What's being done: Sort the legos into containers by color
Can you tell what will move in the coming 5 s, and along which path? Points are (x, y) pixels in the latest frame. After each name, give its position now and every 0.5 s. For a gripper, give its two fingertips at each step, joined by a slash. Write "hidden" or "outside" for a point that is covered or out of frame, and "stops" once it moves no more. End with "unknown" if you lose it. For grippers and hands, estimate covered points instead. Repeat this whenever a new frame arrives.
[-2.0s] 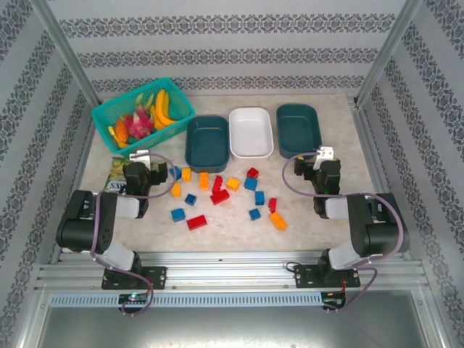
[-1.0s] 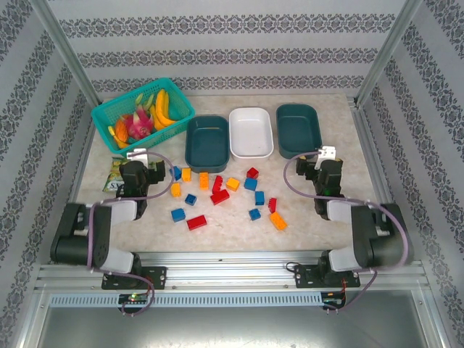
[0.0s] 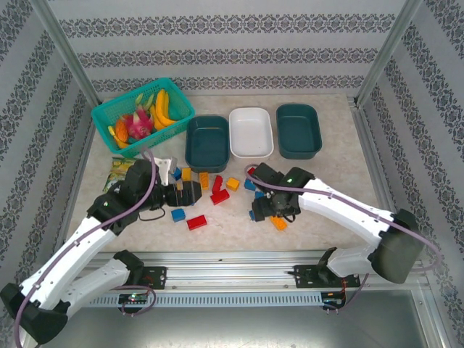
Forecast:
long orange lego brick: (278, 221) (278, 221) (278, 221) (273, 211) (286, 148) (295, 137) stops
blue lego brick: (175, 173) (175, 173) (175, 173) (175, 173) hidden (175, 173) (175, 173) (175, 173) (175, 173) (175, 173) (183, 166)
robot's left gripper: (177, 187)/(200, 188) (184, 200)/(205, 202) (187, 202)/(208, 204) (188, 201)/(209, 202) (210, 169)/(233, 164) (233, 137)/(255, 129) (219, 143)/(242, 134) (162, 188)/(184, 175) (165, 177)/(178, 166) (169, 176)/(179, 167) (166, 171)/(172, 166)
robot's right gripper: (262, 214)/(285, 210) (269, 222)/(289, 219) (271, 223)/(285, 220) (268, 219)/(277, 217) (282, 145)/(290, 146) (293, 133)/(302, 137) (286, 128)/(300, 133) (236, 170)/(252, 167) (218, 185)/(233, 178) (216, 183)/(231, 177) (214, 176)/(229, 170)

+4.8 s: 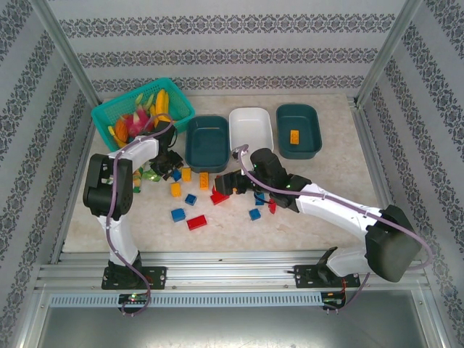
blue lego brick: (175, 174) (192, 157) (206, 145) (207, 151) (206, 151) (206, 151) (206, 151) hidden (206, 151) stops
narrow red lego brick: (273, 205) (273, 205) (273, 205) (273, 205) (273, 205) (273, 205) (276, 202) (258, 159) (252, 142) stops
robot's left gripper: (170, 176)/(177, 170) (172, 147)/(178, 142) (202, 145)/(209, 142) (199, 149)/(213, 144) (206, 168)/(223, 166) (200, 186)/(216, 185) (203, 188)/(219, 188) (213, 159)/(230, 155) (205, 150)/(221, 143) (200, 151)/(217, 144) (176, 182)/(195, 174)
robot's right gripper: (215, 182)/(230, 176) (223, 161)/(240, 157) (239, 146)/(256, 148) (262, 163)/(280, 169) (270, 193)/(284, 199) (269, 200)/(281, 205) (273, 201)/(278, 203) (255, 148)/(260, 150) (249, 137)/(254, 139) (246, 127)/(258, 131) (246, 166)/(261, 164)

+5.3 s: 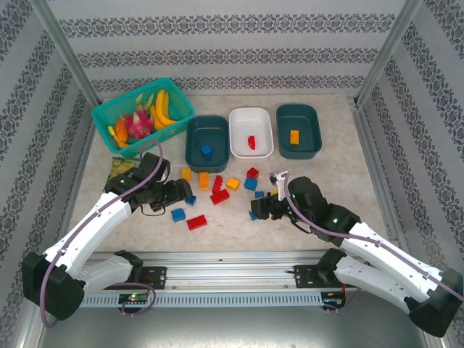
blue lego brick: (178, 215) (176, 211) (175, 208) (180, 198) (189, 182) (199, 167) (203, 161) (203, 161) (202, 162) hidden hidden
small orange lego brick: (233, 184) (233, 184) (233, 184) (233, 184) (233, 184) (233, 184) (233, 184) (233, 184) (233, 184) (253, 170) (277, 153)
robot's left gripper: (170, 201)/(188, 194) (168, 222)/(187, 214) (173, 218)/(182, 215) (184, 168)/(193, 165) (199, 159)/(208, 158) (196, 163)/(209, 162) (190, 154)/(207, 151) (173, 186)/(191, 180) (170, 185)/(187, 179) (170, 185)/(187, 180) (190, 175)/(206, 170)
robot's right gripper: (251, 201)/(268, 195) (233, 217)/(251, 206) (229, 216)/(247, 205) (228, 183)/(247, 175) (238, 162)/(258, 163) (240, 163)/(260, 165) (232, 173)/(247, 175) (224, 176)/(239, 185) (227, 179)/(241, 187) (229, 181)/(236, 185) (252, 153)/(260, 158)

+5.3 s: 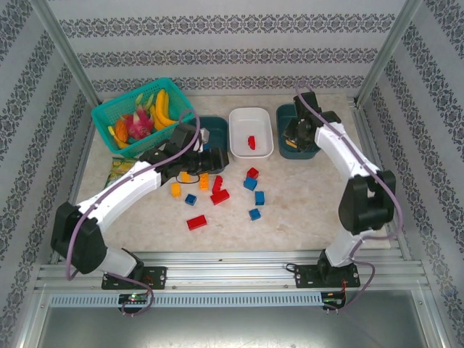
dark blue lego brick: (191, 199) (191, 199) (191, 199) (191, 199) (191, 199) (191, 199) (191, 199) hidden (216, 160) stops
robot's left gripper: (211, 166)/(227, 161) (232, 155)/(248, 151) (233, 153)/(249, 149) (227, 143)/(244, 139) (191, 188)/(212, 187) (182, 200)/(198, 200) (188, 199)/(195, 199) (207, 152)/(214, 152) (210, 160)/(220, 159) (206, 156)/(221, 153) (198, 154)/(215, 149)
robot's right gripper: (289, 138)/(297, 142) (290, 145)/(298, 148) (288, 142)/(301, 147) (281, 131)/(298, 135) (251, 201)/(271, 197) (230, 217)/(249, 205) (229, 212)/(248, 200) (235, 166)/(258, 162) (240, 157)/(263, 157) (239, 163)/(262, 163) (241, 165)/(264, 165)

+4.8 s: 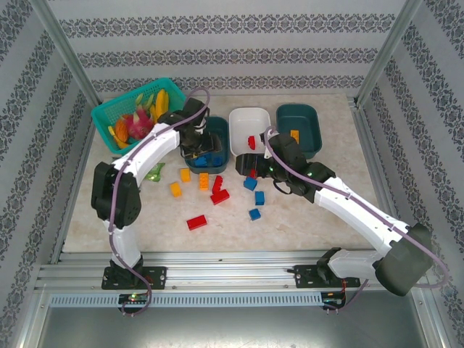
long red lego brick: (220, 196) (220, 196) (220, 196) (220, 196) (220, 196) hidden hidden (246, 149) stops
robot's left gripper: (199, 155)/(216, 151) (199, 157)/(216, 153) (185, 189)/(203, 186) (172, 202)/(189, 197) (170, 202)/(187, 197) (170, 202)/(187, 197) (190, 177)/(207, 172) (210, 153)/(227, 147) (209, 155)/(226, 149) (227, 179)/(242, 180) (243, 209)/(259, 219)
robot's right gripper: (239, 162)/(262, 161) (243, 171)/(266, 170) (245, 184)/(266, 182) (215, 201)/(239, 191) (212, 202)/(233, 191) (216, 200)/(229, 193) (231, 153)/(247, 150) (238, 148)/(253, 150) (236, 144)/(255, 148) (255, 157)/(273, 159) (279, 203)/(297, 206)

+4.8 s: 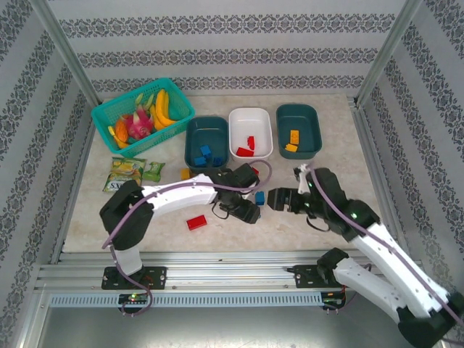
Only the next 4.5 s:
blue lego brick: (254, 215) hidden hidden hidden hidden (218, 149) stops
robot's left gripper: (237, 210)/(253, 218) (244, 209)/(260, 220) (251, 213)/(257, 218) (224, 171)/(232, 172) (215, 141)/(222, 140) (212, 146)/(225, 143) (192, 139)/(209, 133) (142, 206)/(158, 195) (135, 216)/(151, 205) (141, 213)/(157, 202)
robot's right gripper: (269, 196)/(289, 197) (284, 207)/(303, 211) (286, 207)/(303, 211) (272, 191)/(290, 194) (242, 152)/(259, 158) (236, 144)/(253, 152) (209, 170)/(228, 168) (173, 189)/(190, 184) (169, 192)/(183, 187) (176, 190)/(183, 188)

